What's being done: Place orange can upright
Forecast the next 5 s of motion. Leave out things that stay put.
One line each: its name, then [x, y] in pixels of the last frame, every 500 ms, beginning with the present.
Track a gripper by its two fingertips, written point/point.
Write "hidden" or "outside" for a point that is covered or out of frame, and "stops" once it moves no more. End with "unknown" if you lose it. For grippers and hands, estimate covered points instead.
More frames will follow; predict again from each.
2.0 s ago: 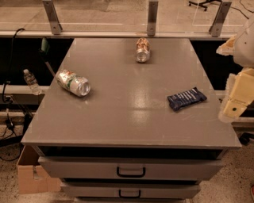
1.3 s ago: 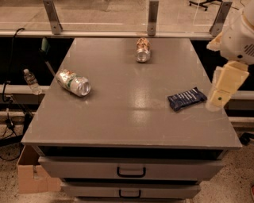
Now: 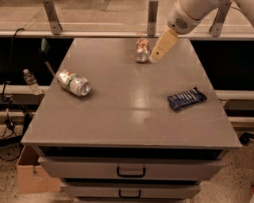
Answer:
orange can: [143, 50] [143, 50] [143, 50] [143, 50] [143, 50] [143, 50] [143, 50] [140, 50] [139, 46] [140, 42] [133, 40]
robot gripper: [152, 60]/[168, 25] [144, 56]/[164, 26] [132, 50]/[156, 29] [125, 44]/[158, 33] [122, 44]/[160, 39] [122, 47]/[160, 45] [122, 50]/[156, 46] [127, 49]/[150, 45] [128, 44]/[148, 40] [128, 37]/[146, 33] [120, 31]/[134, 28]

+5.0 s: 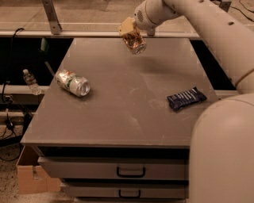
orange can: [133, 40] [130, 40] [133, 41] [130, 41] [132, 42] [142, 48] [156, 52] [162, 56] [167, 61] [169, 67] [170, 69]
robot gripper: [120, 31]/[134, 28] [117, 33]/[128, 27] [121, 35]/[130, 28] [118, 36]/[127, 28] [120, 37]/[129, 29] [131, 43]/[139, 33] [145, 49]/[152, 37] [153, 54]/[159, 41] [160, 60]/[166, 47] [161, 66]/[167, 52] [162, 69]/[169, 56]

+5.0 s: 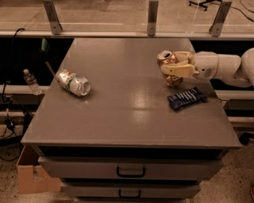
orange can: [170, 69] [163, 68] [141, 67] [142, 58] [143, 55] [143, 54] [142, 52] [143, 52] [143, 52] [142, 52] [140, 52]
robot gripper: [162, 69]/[169, 56] [168, 67]/[174, 55] [185, 52]/[187, 48] [185, 47]/[187, 43] [174, 47]/[177, 41] [163, 48]/[169, 39] [156, 53]/[171, 34] [148, 56]/[163, 36] [140, 59]/[155, 38] [136, 64]/[148, 43] [136, 68]/[145, 46]

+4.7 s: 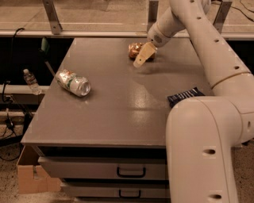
orange can: [142, 52] [139, 52] [139, 50] [142, 46] [144, 42] [157, 30] [168, 28] [177, 31] [184, 38] [183, 40] [181, 42]
robot gripper: [135, 66]/[146, 44] [136, 68]/[144, 47] [139, 65]/[145, 46] [143, 59]/[148, 44] [147, 52]/[152, 41] [158, 43]/[162, 33] [165, 42]/[172, 31] [171, 46]/[179, 34] [176, 54]/[184, 41] [175, 56]/[183, 43] [174, 58]/[183, 45]

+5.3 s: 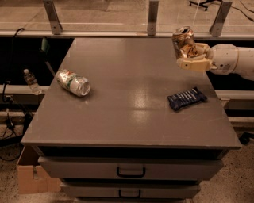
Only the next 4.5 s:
orange can: [185, 47] [190, 55] [192, 62] [195, 67] [199, 68] [206, 71] stops
robot gripper: [178, 63]/[187, 48] [183, 69]/[190, 55] [185, 76]/[192, 62] [188, 80]/[195, 66] [192, 82]/[199, 68] [197, 87]/[206, 69] [202, 96]/[211, 67] [218, 98]/[218, 59] outside outside

